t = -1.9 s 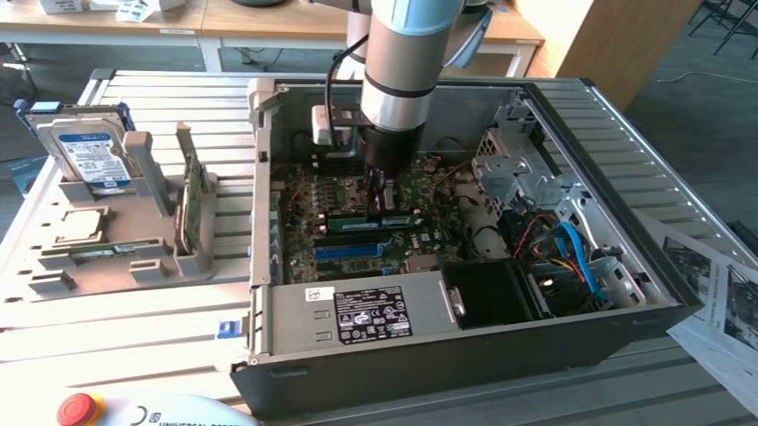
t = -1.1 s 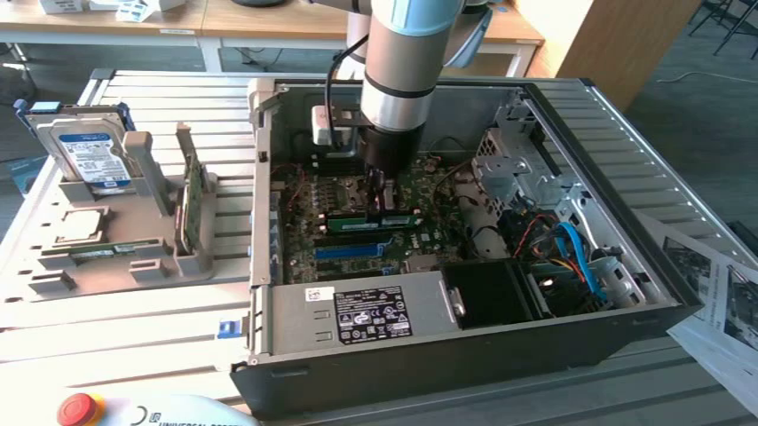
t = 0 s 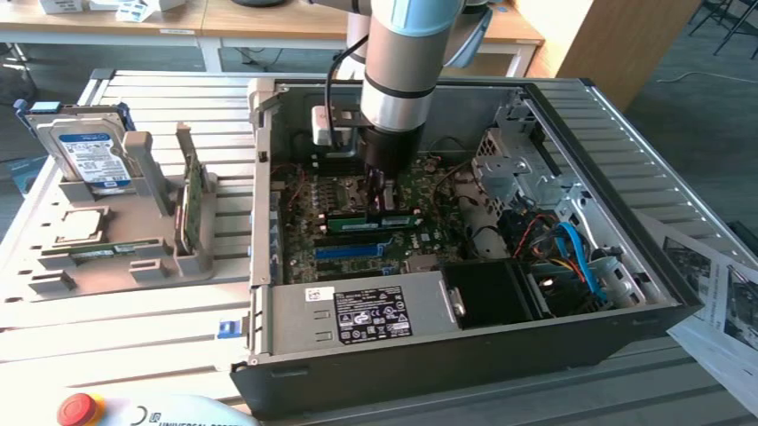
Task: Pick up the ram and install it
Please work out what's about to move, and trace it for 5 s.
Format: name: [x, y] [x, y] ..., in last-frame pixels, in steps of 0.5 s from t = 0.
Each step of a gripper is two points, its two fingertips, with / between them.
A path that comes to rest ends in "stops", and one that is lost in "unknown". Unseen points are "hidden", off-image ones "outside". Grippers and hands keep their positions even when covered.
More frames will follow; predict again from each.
gripper: [371, 220]/[371, 220] [371, 220]/[371, 220] [370, 220]/[370, 220] [370, 220]/[370, 220] [370, 220]/[370, 220] [371, 219]/[371, 219] [371, 216]/[371, 216] [372, 213]/[372, 213] [372, 210]/[372, 211] [373, 207]/[373, 207] [373, 204]/[374, 204]

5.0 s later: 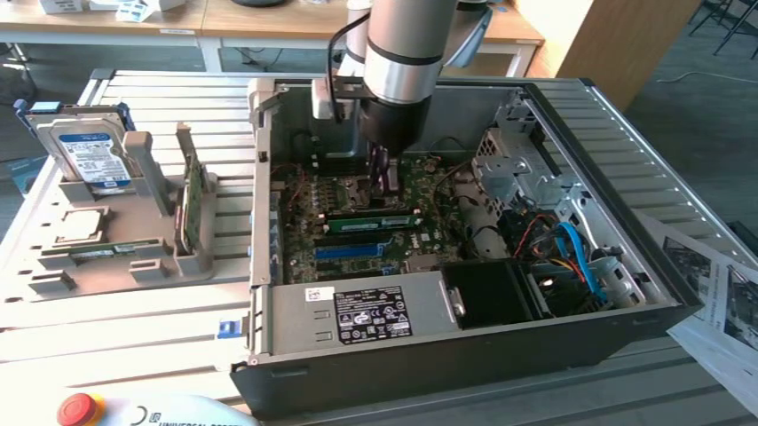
gripper: [373, 204]/[374, 204] [374, 200]/[374, 200] [375, 197]/[375, 197] [376, 193]/[376, 193] [377, 189]/[377, 189] [378, 185]/[378, 185] [379, 180]/[379, 180] stops

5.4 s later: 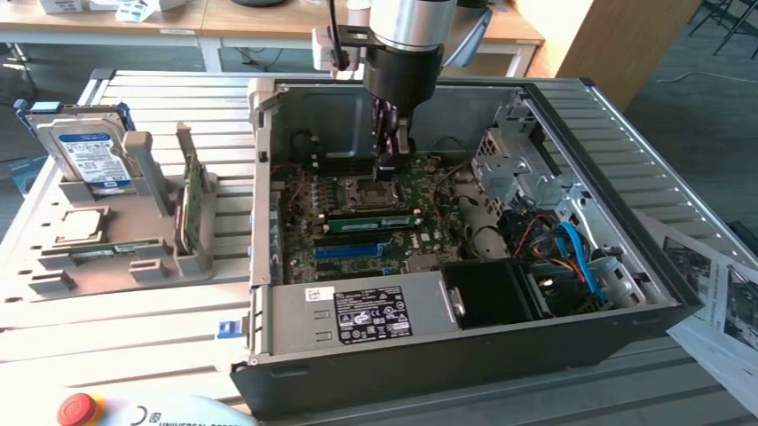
gripper: [381, 178]/[381, 178] [381, 178]/[381, 178] [381, 177]/[381, 178] [380, 175]/[380, 175] [380, 175]/[380, 175] [381, 169]/[381, 169] [382, 164]/[382, 164] [383, 159]/[383, 159] stops

